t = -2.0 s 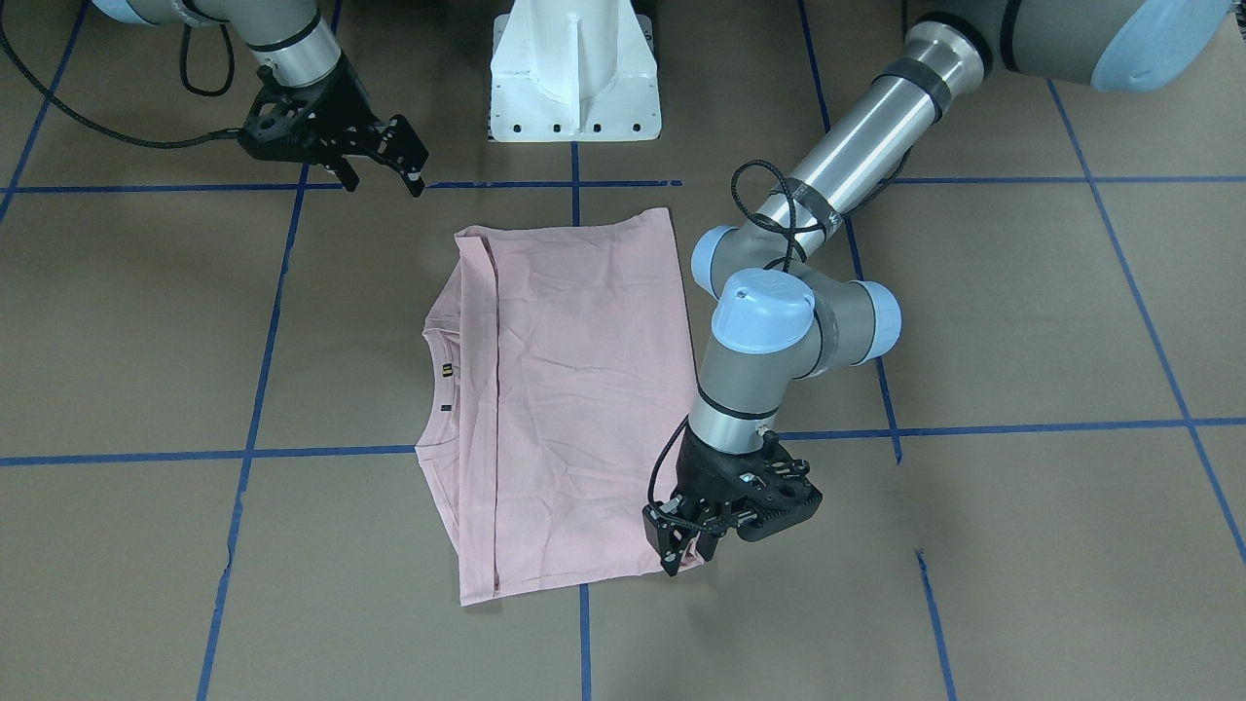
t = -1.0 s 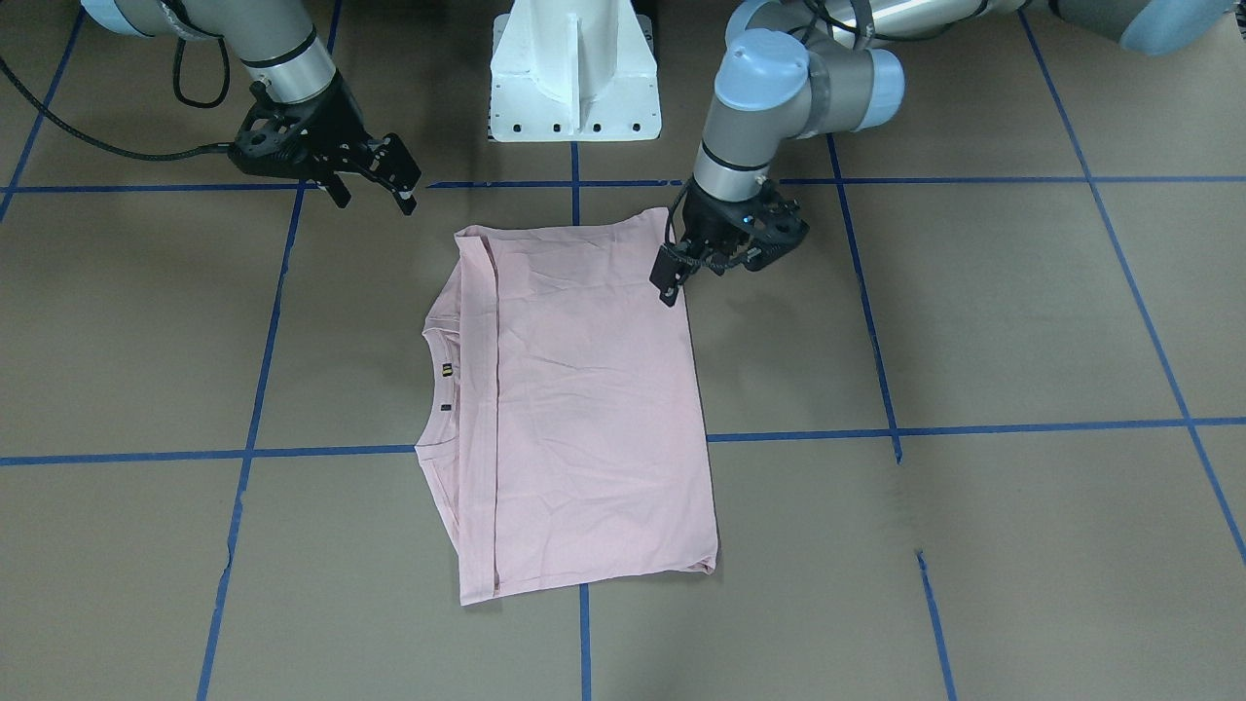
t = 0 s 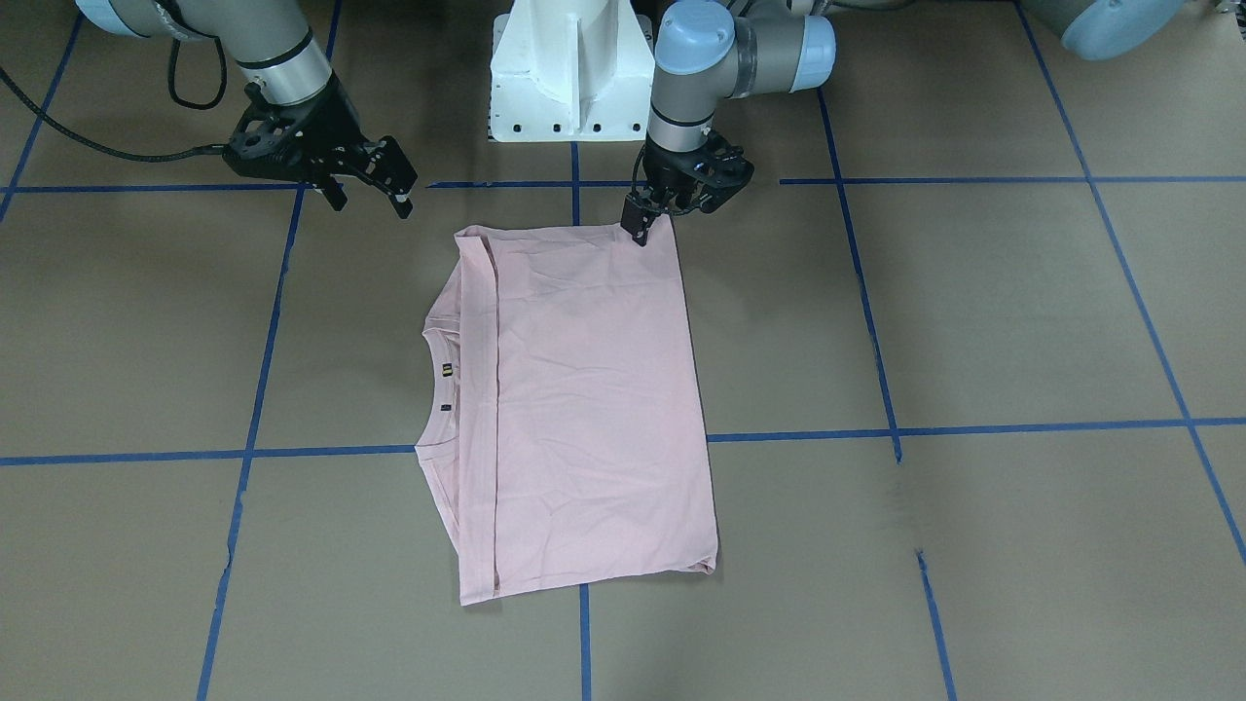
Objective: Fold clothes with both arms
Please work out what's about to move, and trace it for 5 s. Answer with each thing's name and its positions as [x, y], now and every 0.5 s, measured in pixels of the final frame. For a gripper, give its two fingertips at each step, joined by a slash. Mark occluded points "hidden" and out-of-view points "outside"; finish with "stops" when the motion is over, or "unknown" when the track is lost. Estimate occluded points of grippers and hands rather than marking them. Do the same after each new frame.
robot's left gripper: [679, 213]/[639, 244] [672, 208]/[636, 235] [655, 218]/[649, 223] stops
robot's right gripper: [408, 217]/[347, 211] [406, 220]/[345, 214] [406, 221]/[345, 214] [418, 236]/[358, 228] [472, 272]/[415, 254] [490, 270]/[434, 249] [491, 266]/[436, 245] [491, 263]/[442, 246] [485, 265]/[456, 255] [475, 265]/[473, 264] [485, 256]/[483, 255]

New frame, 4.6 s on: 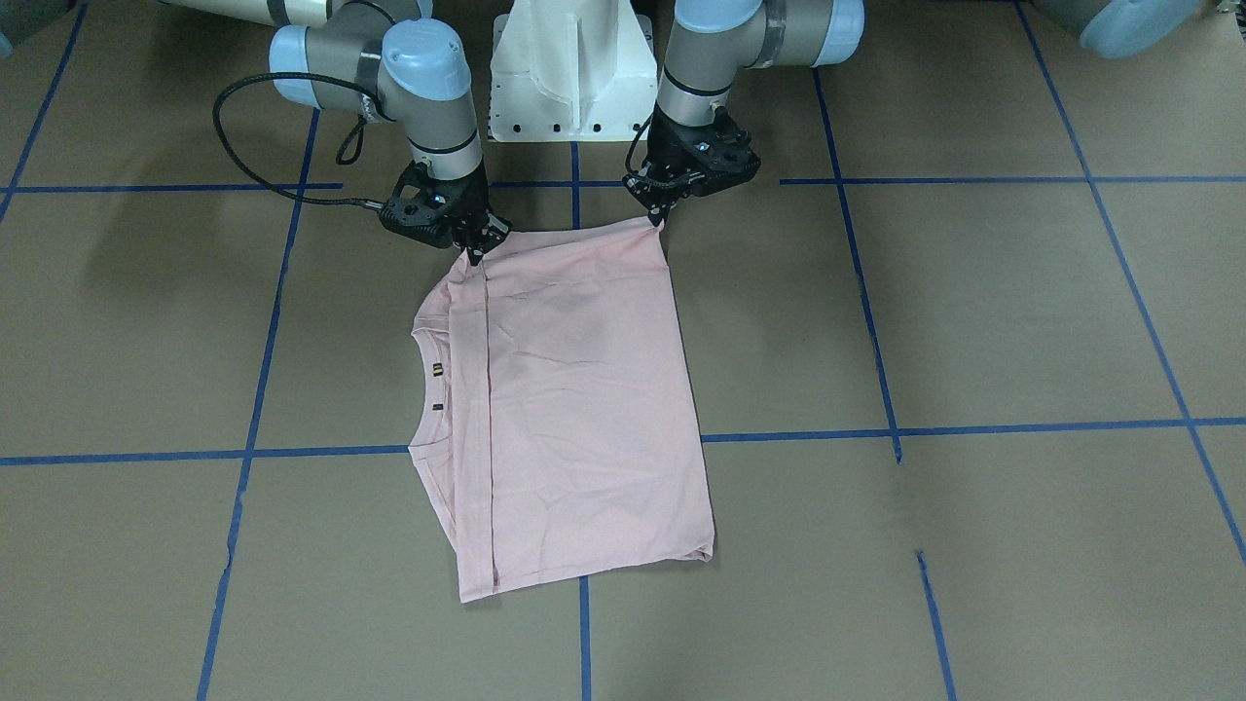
pink T-shirt: [567, 407] [574, 372] [582, 337] [589, 321] [593, 358] [598, 396] [593, 416] [582, 421] stops
robot's left gripper: [655, 224]/[654, 225] [663, 210]/[662, 210] [679, 143]/[678, 143] [670, 134]/[669, 134] [678, 229]/[677, 229] [704, 333]/[703, 334] [765, 473]/[736, 487] [821, 486]/[760, 511] [1016, 473]/[944, 480] outside/[1203, 397] outside
robot's right gripper: [478, 265]/[475, 264] [488, 248]/[485, 247] [502, 191]/[499, 190] [510, 181]/[507, 180] [512, 264]/[509, 264] [525, 382]/[523, 382] [511, 530]/[480, 520] [462, 584]/[390, 561] [216, 608]/[123, 594] outside outside

